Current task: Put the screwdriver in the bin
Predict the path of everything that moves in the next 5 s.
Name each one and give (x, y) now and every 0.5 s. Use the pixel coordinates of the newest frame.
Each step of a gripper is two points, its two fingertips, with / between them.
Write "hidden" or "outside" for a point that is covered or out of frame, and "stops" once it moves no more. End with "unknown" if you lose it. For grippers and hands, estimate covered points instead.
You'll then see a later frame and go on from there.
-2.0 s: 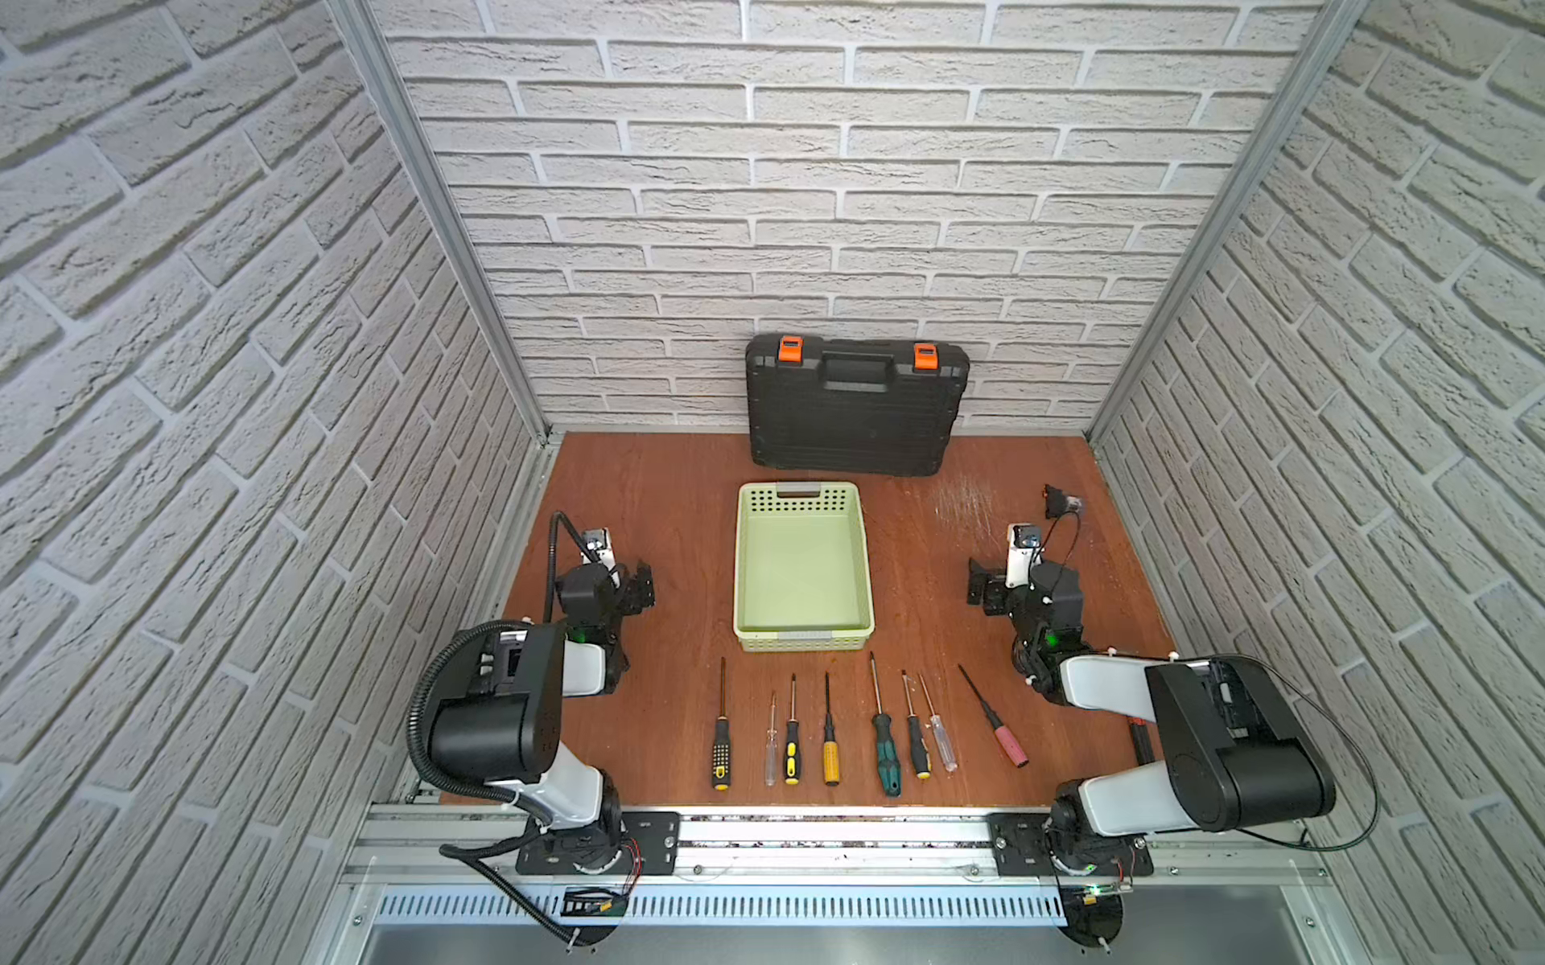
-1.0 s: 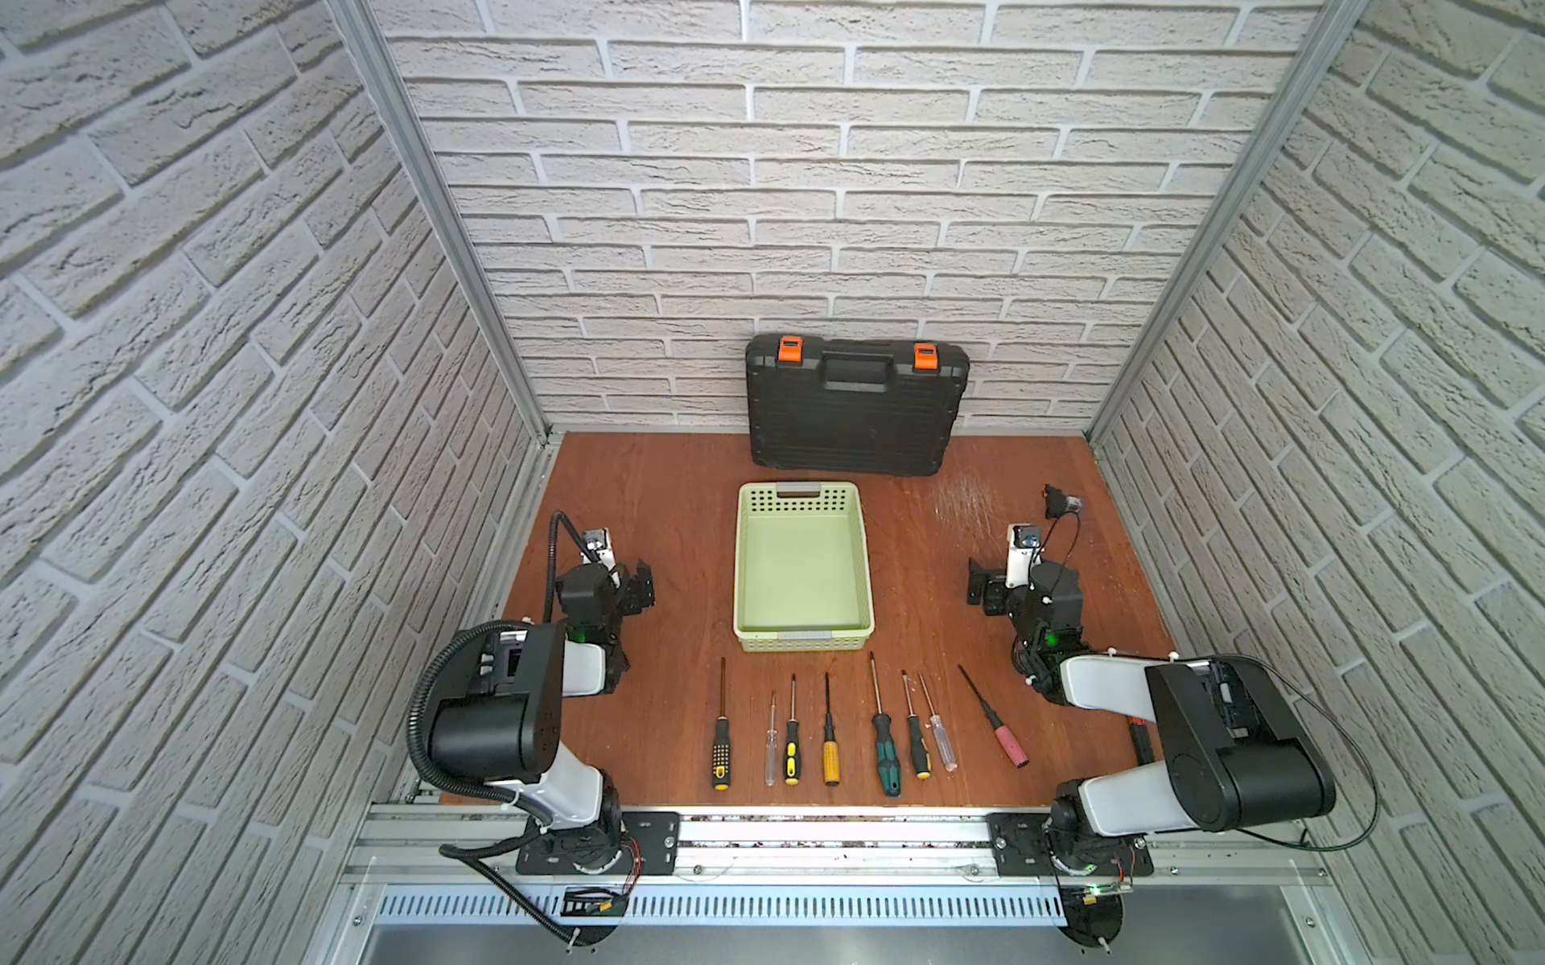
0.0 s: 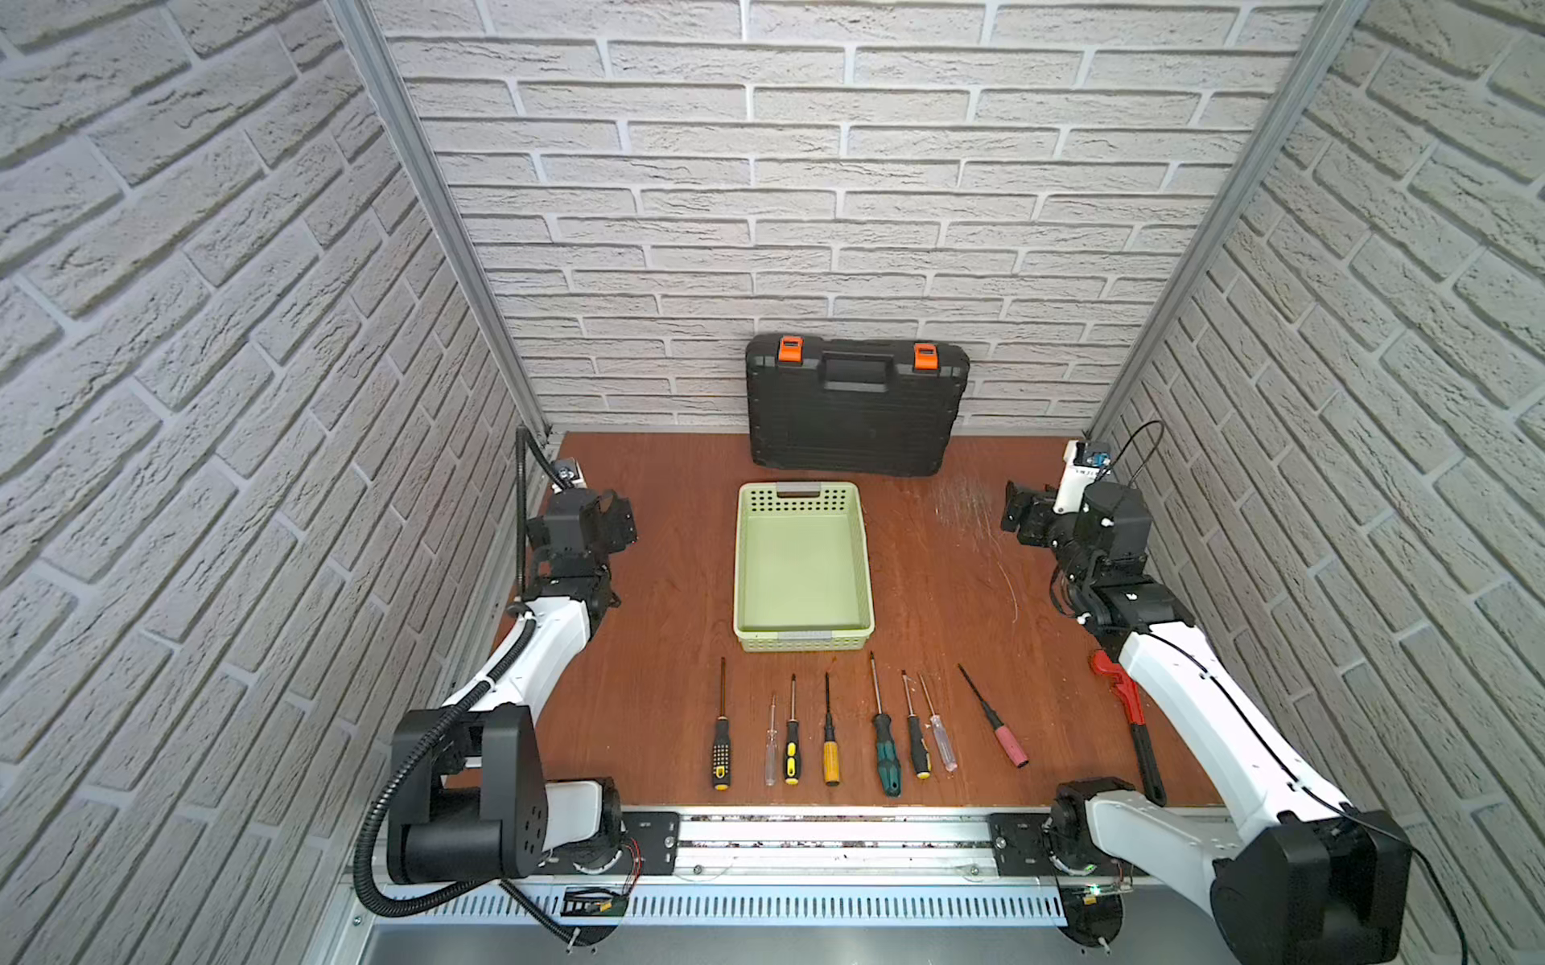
red-handled screwdriver: (995, 719) (995, 719) (995, 719) (995, 719) (995, 719) (988, 720) (981, 721) (975, 720) (975, 716) (950, 661) (838, 565)
robot's left gripper: (552, 517)/(614, 503) (598, 561)/(657, 546) (618, 559)/(676, 541) (628, 566)/(685, 550) (619, 565)/(676, 547) (610, 567)/(667, 547) (607, 564)/(665, 543) (601, 561)/(660, 541) (596, 559)/(655, 539) (598, 567)/(657, 544) (621, 598)/(671, 569)
robot's right gripper: (1008, 485)/(1066, 493) (985, 610)/(1030, 616) (988, 698)/(1045, 706) (973, 717)/(1027, 726) (966, 724)/(1015, 734) (960, 731)/(1001, 739) (961, 736)/(993, 742) (962, 739)/(990, 742) (971, 739)/(981, 740) (957, 660)/(968, 661) (832, 567)/(842, 567)

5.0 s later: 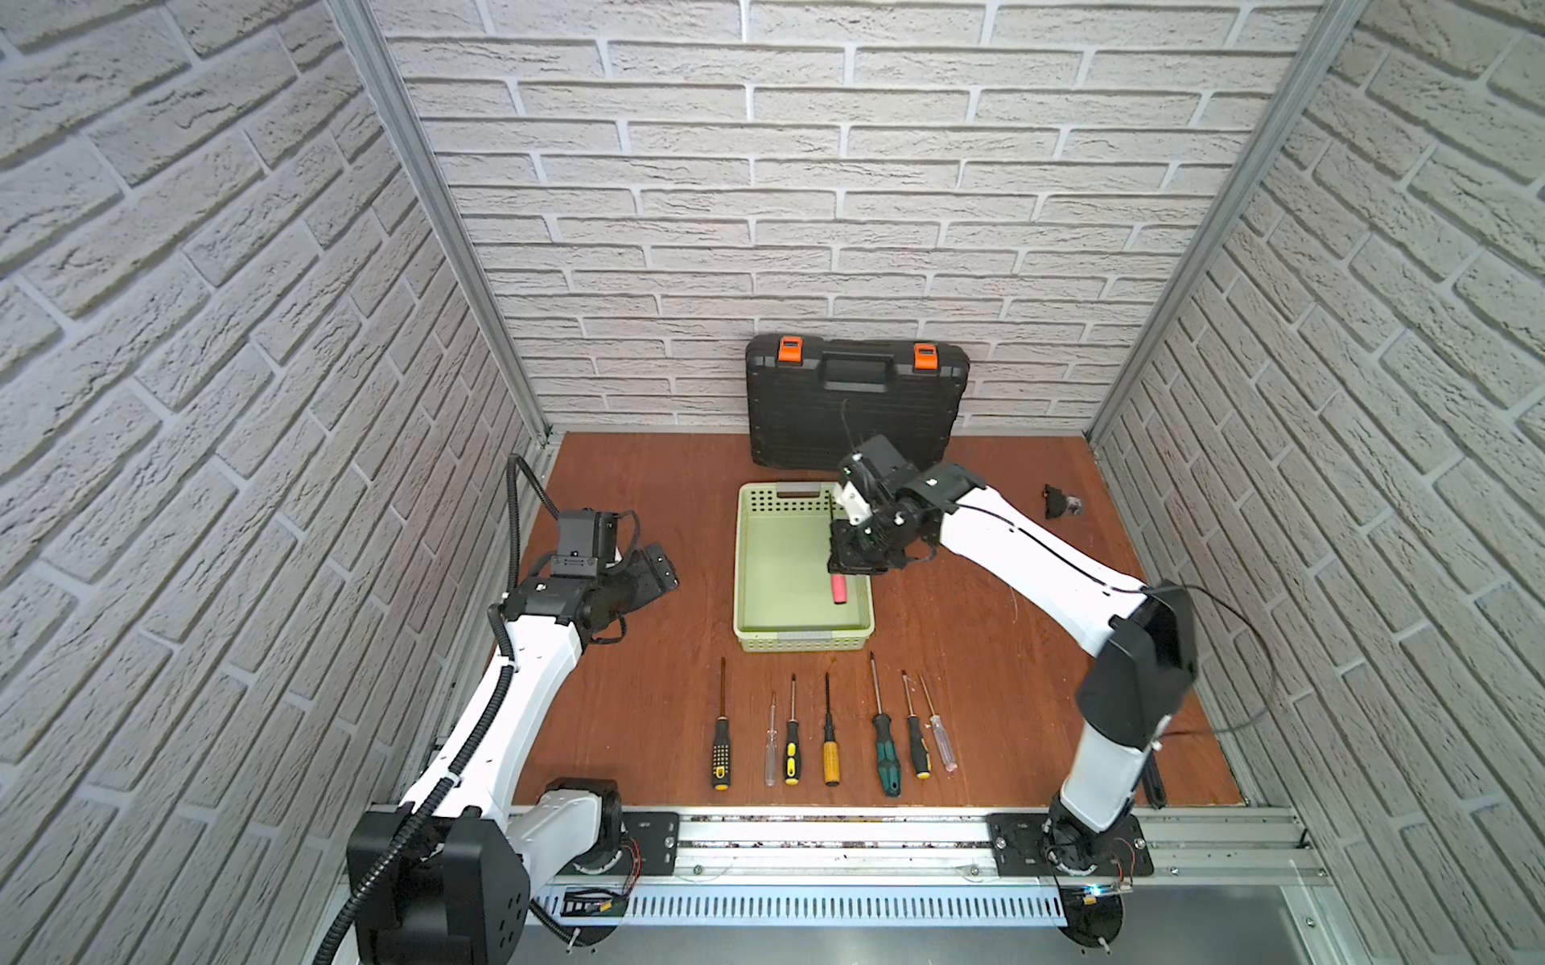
red-handled screwdriver: (838, 565) (804, 574) (804, 579) (802, 578) (801, 577) (799, 577) (799, 577) (799, 577) (804, 572) (826, 552) hidden
large black and yellow screwdriver: (722, 729) (722, 729) (722, 729) (722, 729) (722, 729) (722, 729) (722, 729) (722, 729) (723, 722) (730, 687) (719, 675)
robot's left gripper: (621, 598)/(671, 569) (626, 603)/(675, 573) (627, 606)/(677, 577) (636, 612)/(686, 587) (654, 631)/(702, 615) (689, 716)/(734, 712) (701, 755)/(741, 752) (708, 758)/(733, 756) (715, 753)/(733, 752) (734, 689)/(752, 687) (716, 694)/(734, 691)
robot's right gripper: (832, 567)/(842, 567) (799, 577)/(808, 577) (798, 585)/(807, 585) (797, 584)/(811, 583) (783, 547)/(803, 547) (809, 569)/(827, 565) stops

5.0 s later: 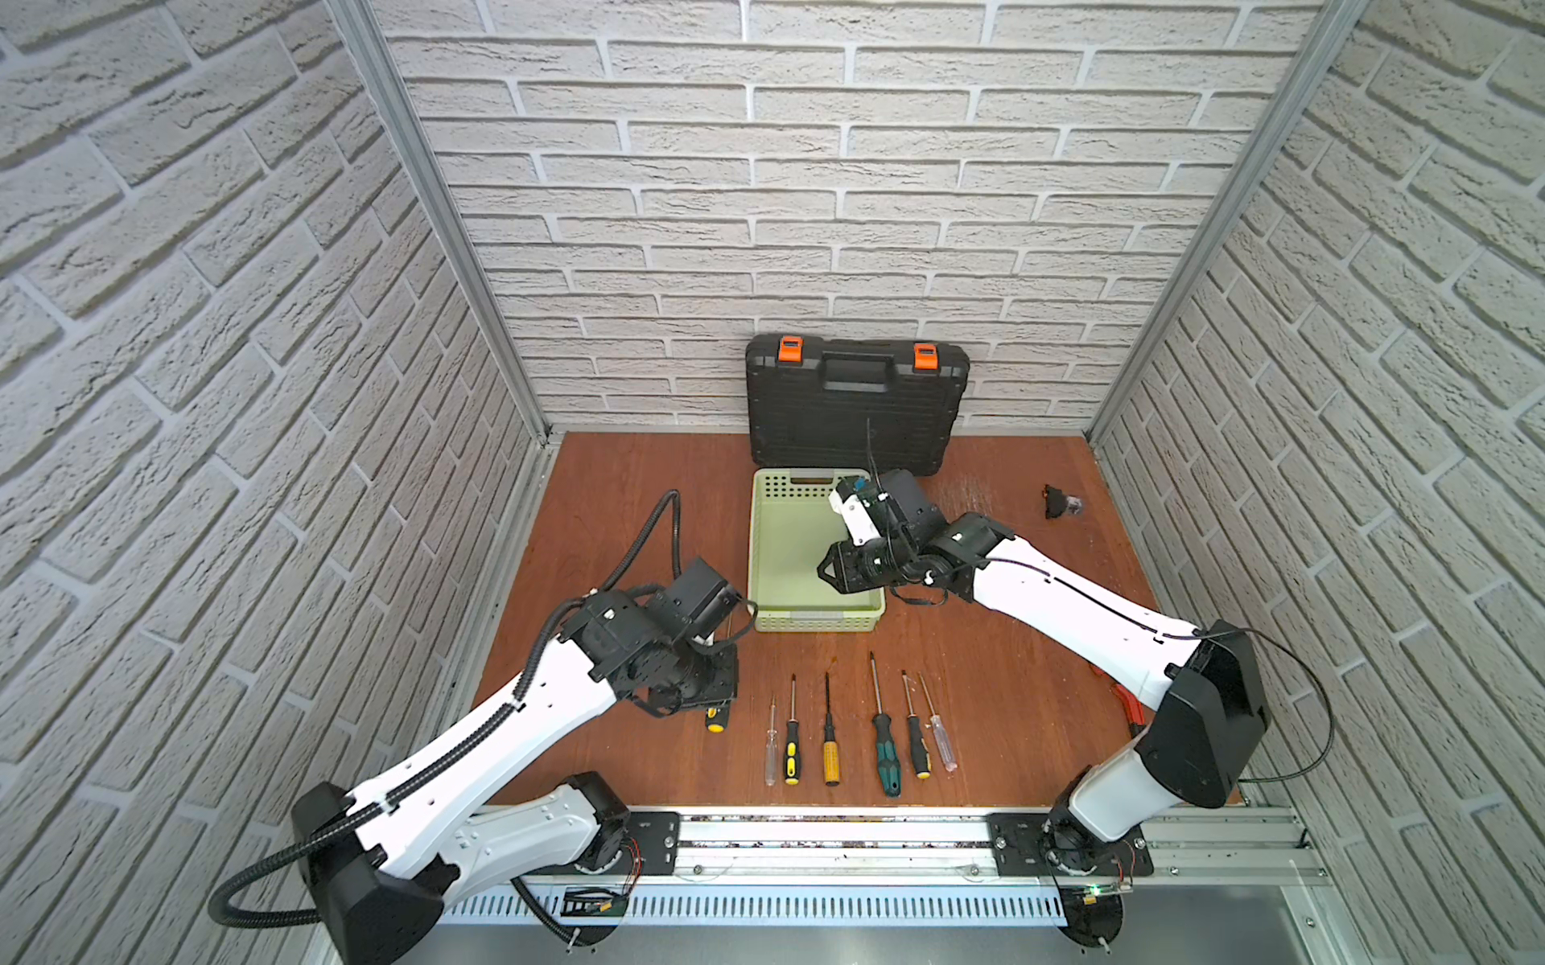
large black and yellow screwdriver: (719, 675) (777, 552) stops
robot's left gripper: (716, 694)/(734, 691) (777, 569)/(793, 568) (782, 566)/(796, 564) (783, 566)/(797, 564) (780, 566)/(801, 563) (781, 546)/(806, 544) (720, 584)/(753, 581) (688, 615)/(723, 611) (683, 624)/(719, 620) stops
robot's right gripper: (819, 573)/(835, 570) (844, 566)/(861, 563) (869, 593)/(885, 590) (870, 598)/(886, 594) (870, 600)/(886, 596) (874, 601)/(890, 598) (908, 656)/(929, 652) (940, 725)/(967, 721) (930, 735)/(952, 732) (930, 736)/(936, 735) (942, 717)/(951, 716)

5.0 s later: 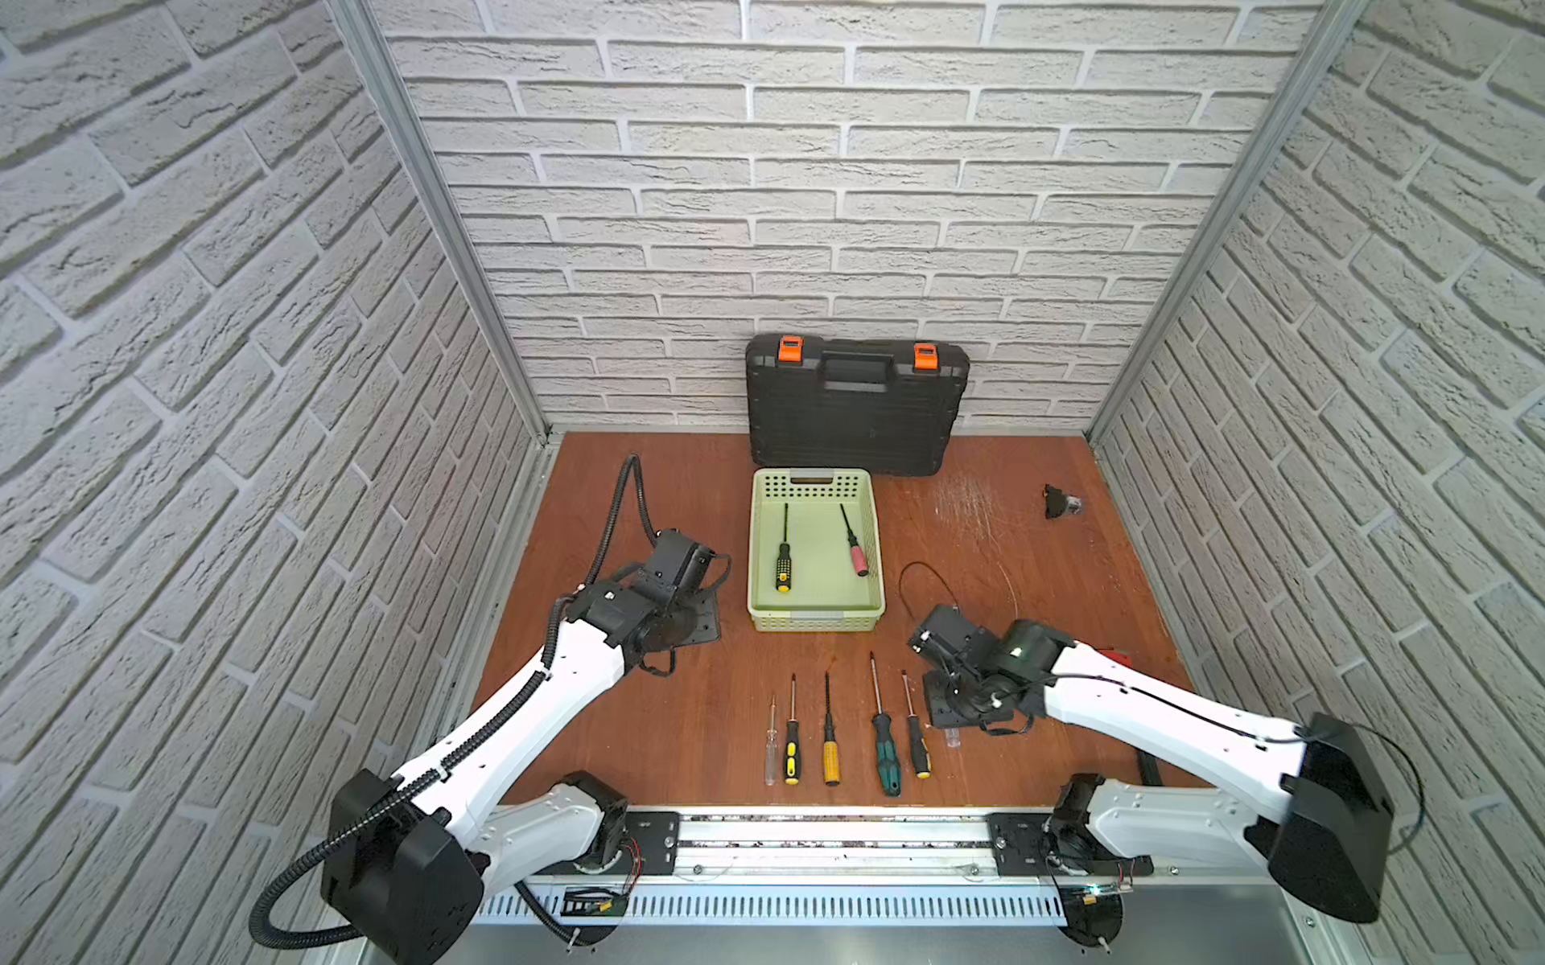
clear-handled screwdriver: (944, 700) (842, 584) (816, 562) stops
robot's left gripper: (678, 622)/(713, 616) (670, 620)/(706, 612) (664, 639)/(699, 629) (668, 641)/(703, 631) (666, 641)/(705, 630) (691, 657)/(726, 651) (750, 723)/(782, 725) (755, 749)/(784, 749) (755, 754)/(780, 754) (765, 753)/(773, 753) (777, 725)/(786, 725)
robot's right gripper: (940, 709)/(950, 708) (833, 587)/(842, 586) (809, 568)/(817, 569) (812, 580)/(820, 580) (807, 575)/(822, 575) (799, 549)/(815, 548) (832, 585)/(850, 581) (849, 600)/(866, 596) stops

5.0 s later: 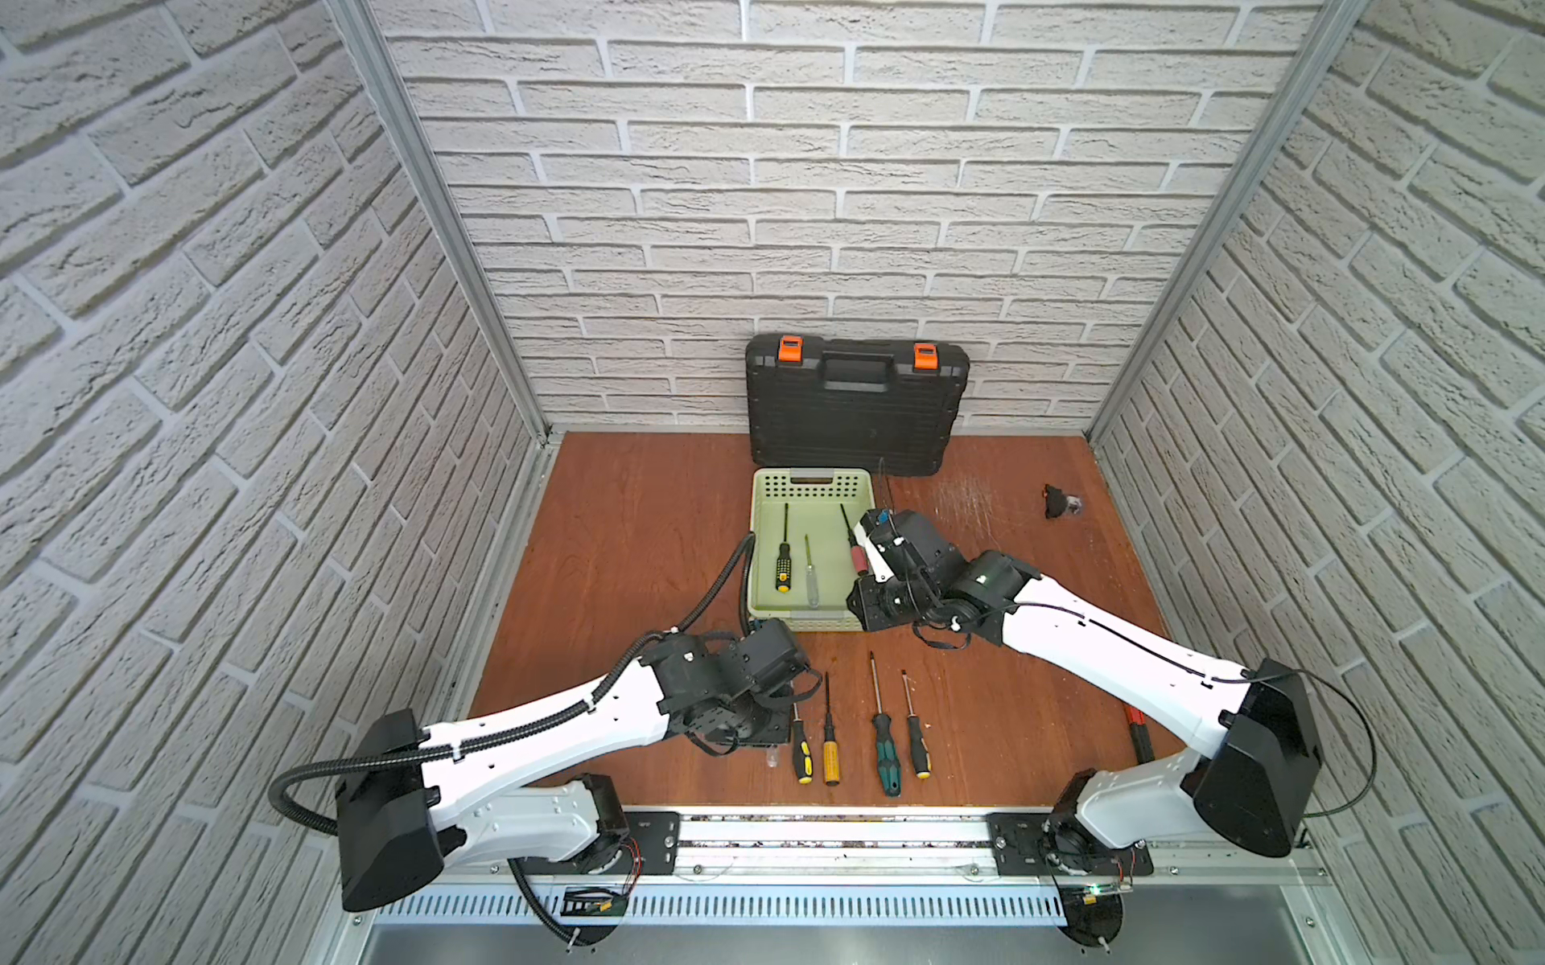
clear-handled screwdriver: (775, 721) (788, 597) (797, 565) stops
small black and yellow screwdriver: (915, 729) (915, 729) (915, 729) (915, 729) (915, 729) (915, 729) (915, 729) (915, 729) (917, 731) (914, 728) (900, 674)
robot's left gripper: (772, 732)/(781, 732) (793, 592)/(801, 591) (803, 573)/(810, 573) (798, 579)/(805, 579) (795, 577)/(810, 576) (794, 548)/(811, 546) (746, 599)/(777, 600) (720, 641)/(750, 640) (716, 642)/(747, 641) (708, 639)/(739, 637) (703, 635)/(734, 633)
robot's right gripper: (848, 604)/(863, 601) (867, 603)/(883, 600) (874, 603)/(890, 600) (878, 609)/(895, 606) (882, 610)/(900, 607) (897, 620)/(917, 616) (910, 667)/(932, 663) (906, 714)/(935, 708) (906, 752)/(932, 747) (906, 753)/(920, 750) (891, 686)/(906, 684)

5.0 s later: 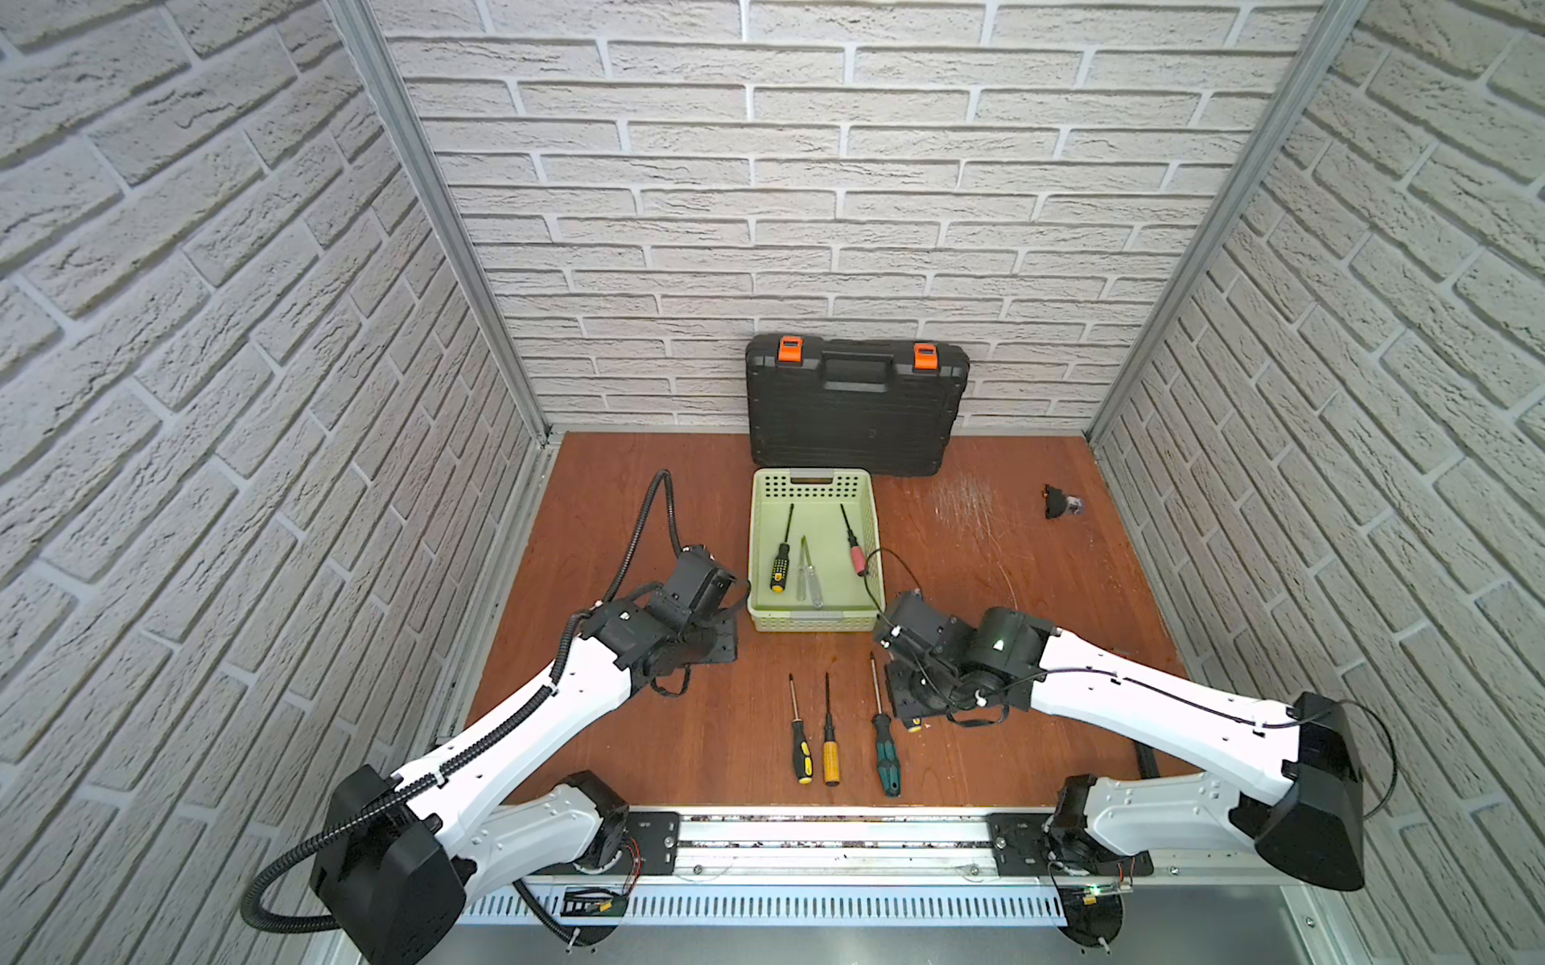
small black and yellow screwdriver: (905, 683) (833, 550) (826, 562) (828, 569) stops
small black and yellow screwdriver: (799, 733) (799, 733) (799, 733) (799, 733) (799, 733) (799, 733) (799, 733) (799, 733) (799, 733) (796, 733) (794, 670)
robot's left gripper: (704, 635)/(735, 633) (687, 632)/(718, 628) (680, 635)/(711, 630) (676, 641)/(707, 636) (673, 646)/(708, 640) (689, 655)/(722, 650) (755, 700)/(786, 701) (784, 747)/(816, 749) (785, 756)/(813, 757) (796, 758)/(811, 758) (789, 706)/(805, 705)
robot's right gripper: (895, 696)/(909, 694) (825, 559)/(838, 558) (819, 575)/(832, 574) (822, 583)/(834, 582) (822, 584)/(836, 583) (820, 577)/(838, 575) (836, 558)/(854, 556) (867, 629)/(885, 626) (866, 631)/(884, 627) (866, 631)/(884, 628) (856, 613)/(874, 610)

